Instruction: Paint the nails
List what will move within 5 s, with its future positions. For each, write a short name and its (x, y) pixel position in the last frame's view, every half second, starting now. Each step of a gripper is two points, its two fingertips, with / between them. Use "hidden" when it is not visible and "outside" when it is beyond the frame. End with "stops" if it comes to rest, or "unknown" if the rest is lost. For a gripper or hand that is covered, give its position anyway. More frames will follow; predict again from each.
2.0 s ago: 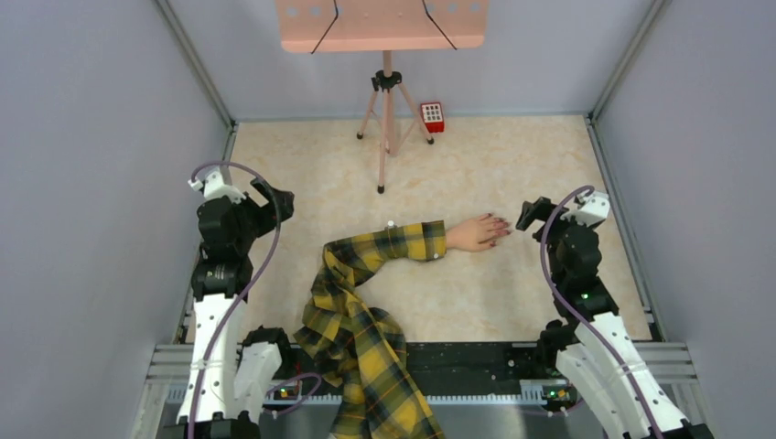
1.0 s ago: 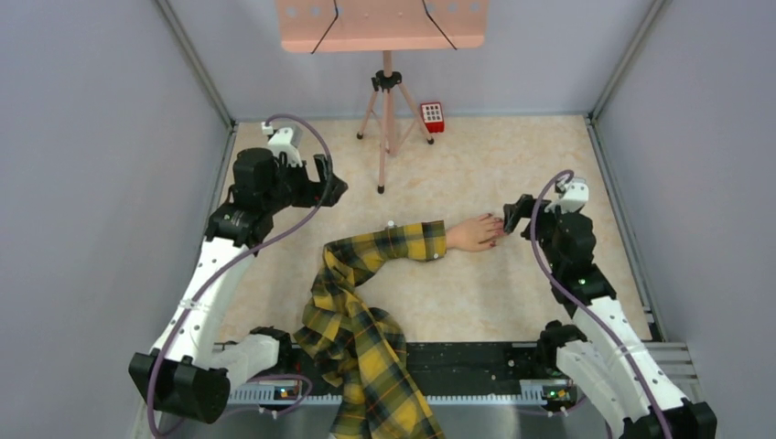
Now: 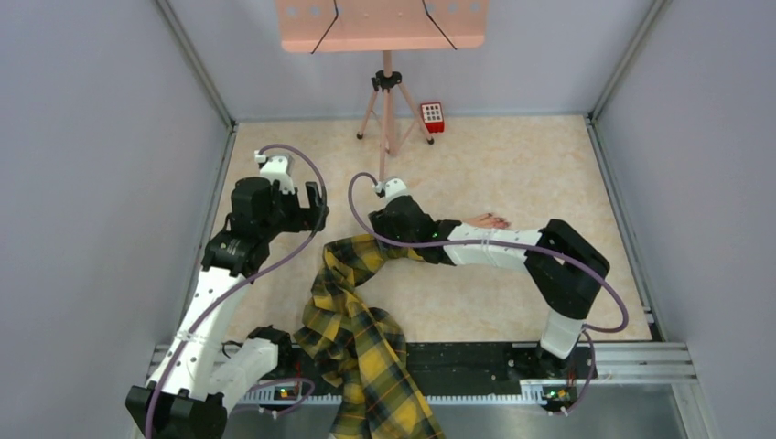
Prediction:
nail polish bottle with white cap: hidden hidden hidden hidden hidden (405, 221) (392, 231) (384, 238) stops
robot's left gripper: (291, 208)/(327, 209) (291, 208)/(327, 209) (291, 208)/(327, 209) (294, 209)/(329, 210) (313, 210)/(343, 216) (358, 222)/(379, 239) (372, 234)/(391, 258) (372, 235)/(389, 253) (373, 238)/(387, 253) (381, 246)/(386, 253) (384, 244)/(390, 250)
robot's right gripper: (378, 235)/(398, 225) (384, 228)/(398, 221) (384, 225)/(395, 220) (392, 222)/(394, 221) (418, 199)/(420, 199) (405, 216)/(407, 215) (391, 226)/(393, 225) (386, 227)/(387, 226) (383, 230)/(385, 229) (381, 231)/(383, 230) (382, 223)/(402, 212)

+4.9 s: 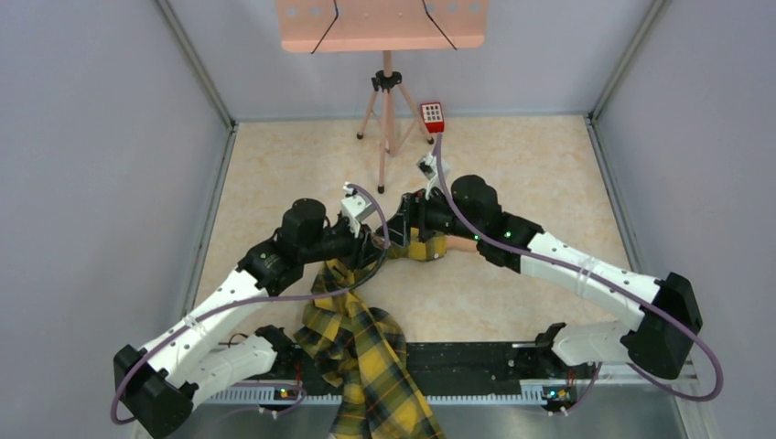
nail polish bottle with white cap: (381, 239) (381, 230) (376, 226) (375, 226) (375, 226) (375, 226) (373, 226) (378, 242) (380, 259) (373, 250) (363, 233)
robot's left gripper: (382, 247)/(387, 253) (377, 236)/(384, 242) (371, 235)/(378, 240) (371, 236)/(378, 241) (372, 236)/(378, 241) (372, 236)/(378, 241) (373, 237)/(379, 242) (381, 250)/(385, 256) (387, 269)/(387, 276) (387, 263)/(388, 271) (369, 238)/(374, 244)
robot's right gripper: (377, 230)/(396, 220) (382, 213)/(400, 204) (374, 215)/(387, 209) (372, 218)/(384, 213) (372, 217)/(378, 214) (371, 217)/(376, 215) (372, 217)/(373, 216) (372, 229)/(373, 228) (374, 251)/(374, 249) (376, 258)/(380, 232) (382, 219)/(398, 205)

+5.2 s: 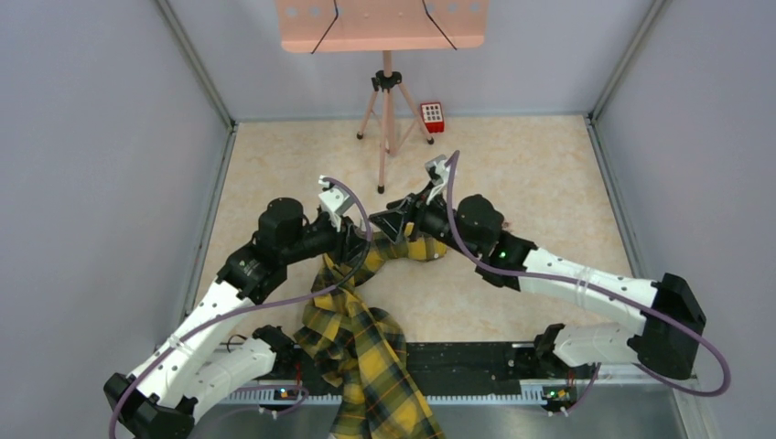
nail polish bottle with white cap: (361, 232) (361, 232) (361, 232) (366, 229) (372, 225) (370, 223) (370, 222) (373, 229) (380, 245) (379, 250) (369, 231)
robot's left gripper: (367, 235)/(372, 242) (366, 236)/(372, 242) (364, 237)/(370, 243) (361, 232)/(374, 244) (363, 221)/(379, 238) (375, 226)/(382, 233) (376, 228)/(381, 233) (380, 235)/(384, 242) (386, 257)/(386, 266) (387, 257)/(387, 266) (370, 232)/(375, 238)
robot's right gripper: (370, 216)/(386, 205) (357, 220)/(369, 212) (356, 219)/(359, 216) (366, 215)/(368, 214) (373, 205)/(375, 204) (372, 204)/(374, 203) (371, 206)/(372, 205) (372, 214)/(373, 213) (375, 240)/(376, 238) (378, 245)/(379, 232) (396, 217)/(410, 201)

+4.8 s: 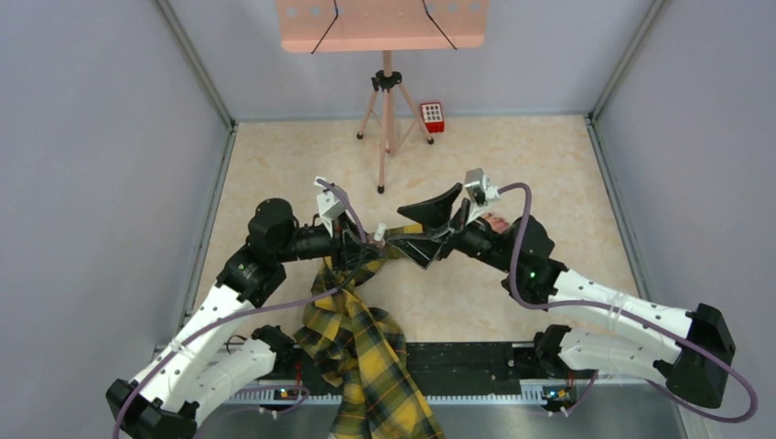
nail polish bottle with white cap: (378, 239) (359, 221) (357, 222) (355, 223) (354, 223) (355, 224) (359, 227) (365, 238) (369, 256) (369, 255) (362, 241)
robot's left gripper: (382, 245)/(385, 253) (360, 226)/(367, 232) (357, 227)/(364, 232) (357, 227)/(364, 232) (358, 228)/(365, 233) (358, 228)/(365, 233) (363, 232)/(369, 237) (372, 242)/(376, 249) (378, 263)/(379, 272) (380, 267)/(380, 276) (367, 242)/(371, 250)
robot's right gripper: (388, 235)/(398, 209) (381, 218)/(396, 207) (356, 214)/(369, 206) (350, 208)/(360, 203) (351, 209)/(354, 207) (352, 209)/(353, 208) (353, 214)/(354, 213) (356, 227)/(356, 225) (360, 252)/(360, 249) (362, 256)/(361, 253) (372, 248)/(374, 220)

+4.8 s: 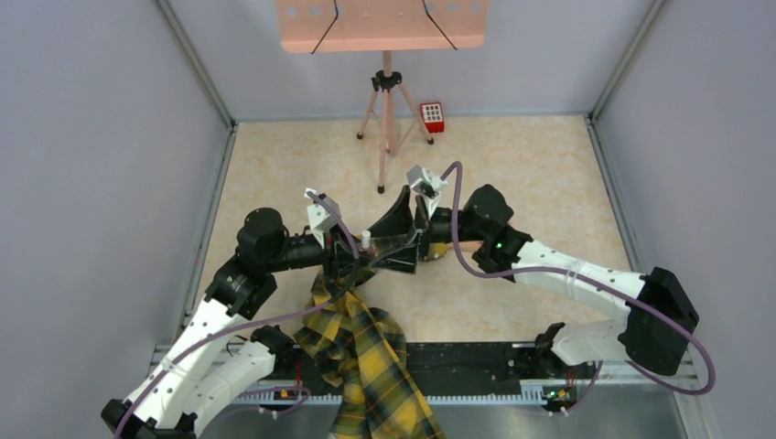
nail polish bottle with white cap: (366, 246) (354, 231) (344, 220) (343, 222) (344, 223) (345, 224) (349, 230) (357, 241) (365, 255) (366, 254) (364, 245)
robot's left gripper: (374, 251)/(377, 259) (351, 224)/(357, 231) (347, 224)/(354, 229) (348, 224)/(355, 230) (350, 226)/(357, 231) (351, 228)/(357, 233) (355, 230)/(361, 236) (370, 245)/(373, 253) (378, 265)/(378, 275) (378, 262)/(379, 272) (364, 235)/(369, 242)
robot's right gripper: (368, 261)/(365, 234) (378, 214)/(391, 199) (352, 212)/(363, 204) (338, 214)/(349, 206) (335, 215)/(345, 208) (341, 213)/(342, 211) (344, 214)/(345, 213) (353, 231)/(354, 228) (358, 255)/(357, 252) (364, 265)/(367, 230) (377, 223)/(394, 201)

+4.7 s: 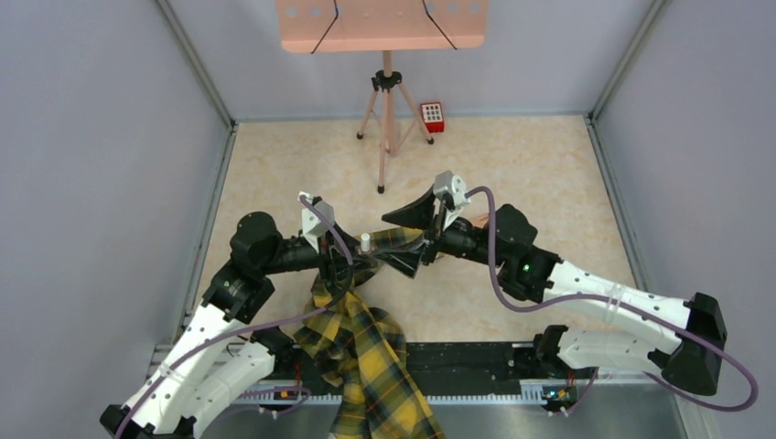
nail polish bottle with white cap: (366, 249) (361, 241) (357, 234) (353, 228) (353, 228) (355, 231) (363, 245) (366, 253) (365, 252) (357, 237) (355, 232)
robot's left gripper: (375, 252)/(377, 261) (358, 232)/(364, 238) (357, 232)/(364, 237) (358, 232)/(364, 238) (358, 234)/(364, 239) (362, 237)/(367, 243) (374, 251)/(377, 259) (379, 270)/(378, 279) (379, 262)/(379, 271) (365, 240)/(370, 246) (359, 236)/(365, 242)
robot's right gripper: (371, 249)/(382, 216) (365, 220)/(384, 204) (347, 215)/(362, 204) (344, 217)/(356, 208) (347, 215)/(349, 214) (349, 218)/(351, 216) (354, 234)/(355, 231) (355, 255)/(355, 252) (356, 254)/(360, 228) (367, 222)/(382, 203) (351, 216)/(367, 202)

